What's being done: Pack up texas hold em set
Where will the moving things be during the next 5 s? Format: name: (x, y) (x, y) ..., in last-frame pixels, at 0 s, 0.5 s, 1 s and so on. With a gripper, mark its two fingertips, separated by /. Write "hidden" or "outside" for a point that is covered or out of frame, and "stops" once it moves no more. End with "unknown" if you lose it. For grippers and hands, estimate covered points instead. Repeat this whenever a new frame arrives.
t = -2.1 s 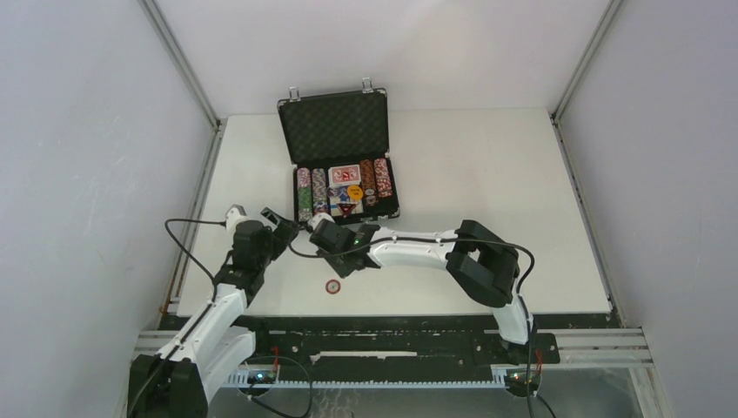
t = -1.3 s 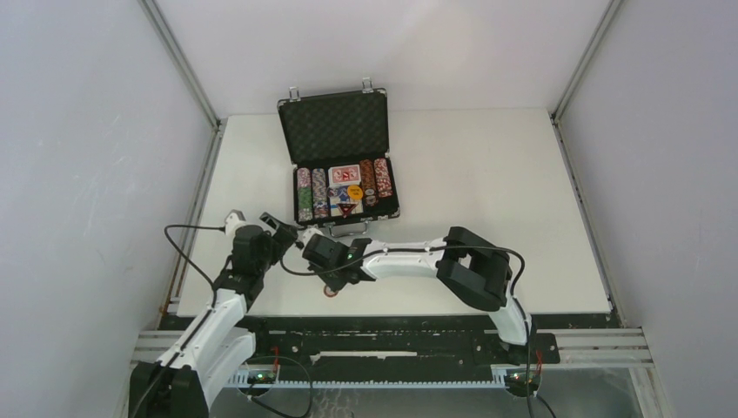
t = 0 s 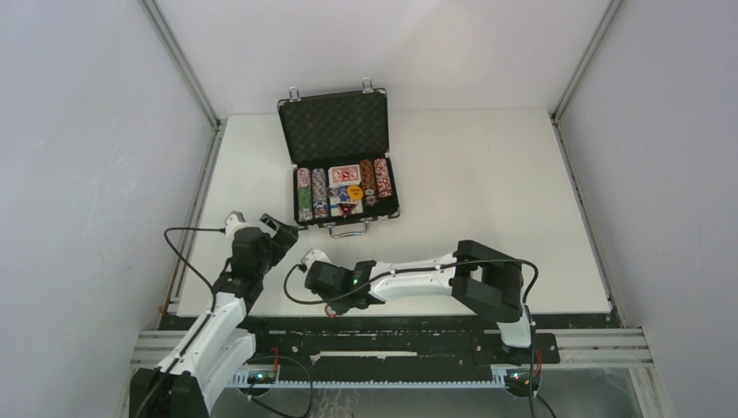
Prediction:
robot's right gripper: (336, 304)/(338, 302) (327, 309)/(342, 291) (323, 320)/(337, 300) (327, 317)/(337, 302) (328, 316)/(337, 303) (329, 314)/(336, 303) (331, 305)/(338, 296) (329, 310)/(342, 292) (320, 317)/(333, 296) stops

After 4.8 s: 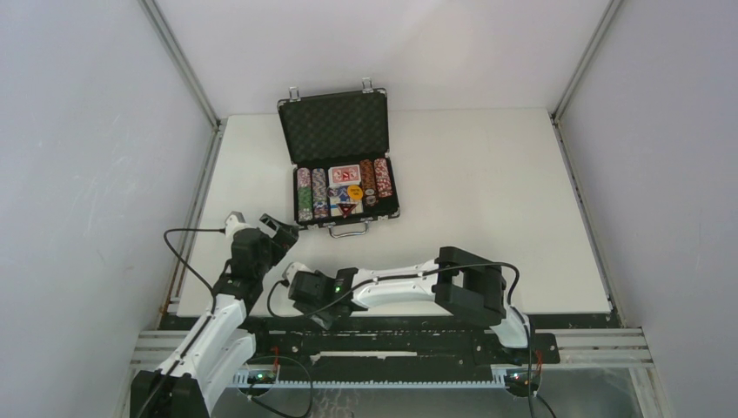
robot's left gripper: (277, 248)/(295, 227) (277, 248)/(295, 227) (277, 248)/(295, 227) (280, 249)/(298, 229) (309, 249)/(324, 233) (334, 246)/(344, 233) (354, 249)/(360, 240) (361, 247)/(364, 239) (367, 253)/(370, 246) (370, 256)/(374, 251) (373, 254)/(374, 253)
robot's right gripper: (323, 317)/(333, 301) (325, 314)/(332, 302) (327, 309)/(334, 298) (330, 296)/(338, 285) (345, 277)/(354, 267) (364, 264)/(373, 254) (366, 264)/(375, 254) (368, 260)/(377, 251) stops

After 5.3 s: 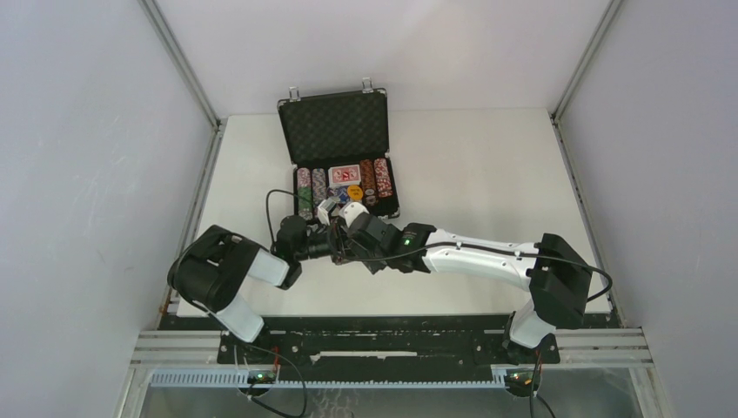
red and white poker chip: hidden hidden hidden (374, 203) (380, 200) (386, 198) hidden hidden hidden (384, 192) hidden
robot's left gripper: (375, 251)/(375, 251) (381, 218)/(381, 218) (382, 188)/(382, 188) (377, 199)/(377, 199) (390, 199)/(390, 199) (391, 197)/(391, 197) (387, 192)/(387, 192) (384, 193)/(388, 198) (384, 180)/(387, 186) (340, 161)/(350, 164) (293, 200)/(321, 194)
robot's right gripper: (368, 259)/(377, 250) (388, 235)/(406, 222) (411, 217)/(431, 208) (410, 220)/(428, 212) (410, 220)/(429, 212) (411, 220)/(429, 212) (411, 220)/(429, 212) (410, 220)/(428, 213) (410, 221)/(428, 213) (393, 223)/(393, 223) (369, 197)/(369, 197)

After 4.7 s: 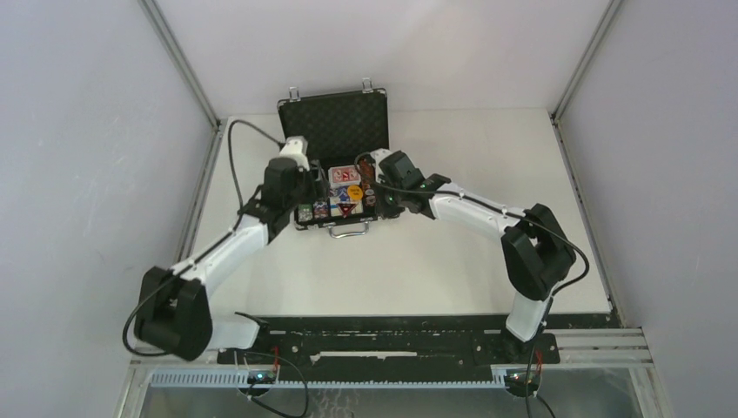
robot's left gripper: (312, 184)/(329, 183) (290, 200)/(319, 193) (290, 200)/(319, 193) (291, 201)/(319, 194) (292, 203)/(320, 195) (294, 204)/(322, 197) (294, 204)/(321, 196) (298, 206)/(322, 198) (298, 208)/(324, 200) (299, 208)/(325, 199) (290, 191)/(317, 180)
robot's right gripper: (378, 210)/(378, 210) (372, 205)/(372, 205) (379, 207)/(379, 207) (376, 206)/(376, 206) (372, 192)/(372, 192) (374, 196)/(374, 196) (366, 184)/(366, 184) (356, 195)/(356, 195) (349, 187)/(349, 187) (347, 167)/(355, 164) (380, 135)/(388, 133)

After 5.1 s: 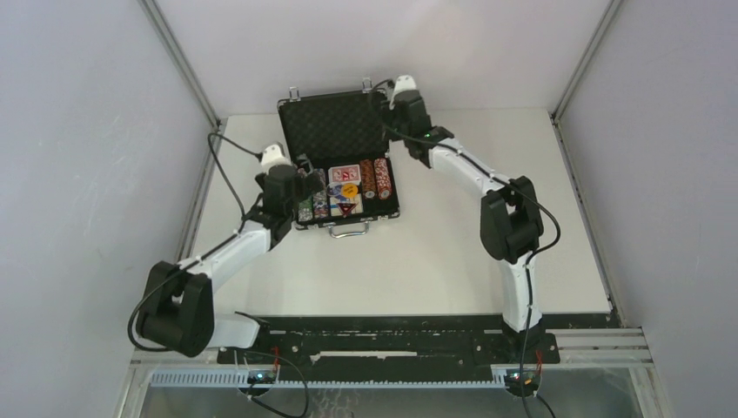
robot's left gripper: (289, 184)/(316, 173) (281, 162)/(308, 148) (282, 169)/(308, 156) (281, 170)/(308, 157) (279, 175)/(305, 162) (274, 184)/(301, 171) (275, 186)/(301, 173) (275, 190)/(302, 177) (276, 191)/(302, 178) stops
robot's right gripper: (384, 125)/(394, 123) (388, 108)/(398, 106) (387, 120)/(399, 117) (387, 112)/(388, 111) (382, 126)/(389, 124) (383, 102)/(385, 102) (384, 112)/(384, 112) (380, 139)/(389, 136) (383, 98)/(394, 96) (387, 106)/(387, 106) (387, 125)/(388, 124)

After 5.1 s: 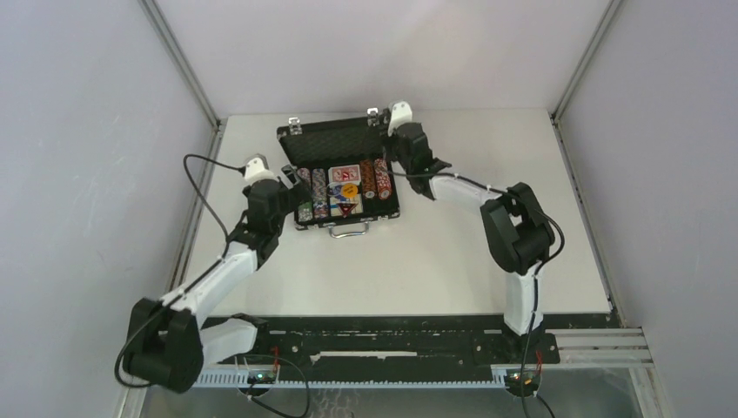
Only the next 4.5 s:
black poker case: (340, 172) (344, 187) stops
robot's left gripper: (281, 193)/(306, 181) (284, 194)/(305, 185) (296, 190)/(319, 180) (323, 185)/(342, 177) (327, 185)/(343, 176) (324, 187)/(341, 177) (305, 204)/(322, 193) (285, 212)/(298, 196) (278, 228)/(291, 210) (268, 225)/(281, 207)
robot's right gripper: (382, 141)/(391, 138) (375, 275)/(384, 267) (405, 181)/(405, 181) (381, 191)/(381, 191) (381, 213)/(381, 213) (383, 229)/(383, 229) (335, 229)/(335, 229) (307, 225)/(307, 225) stops

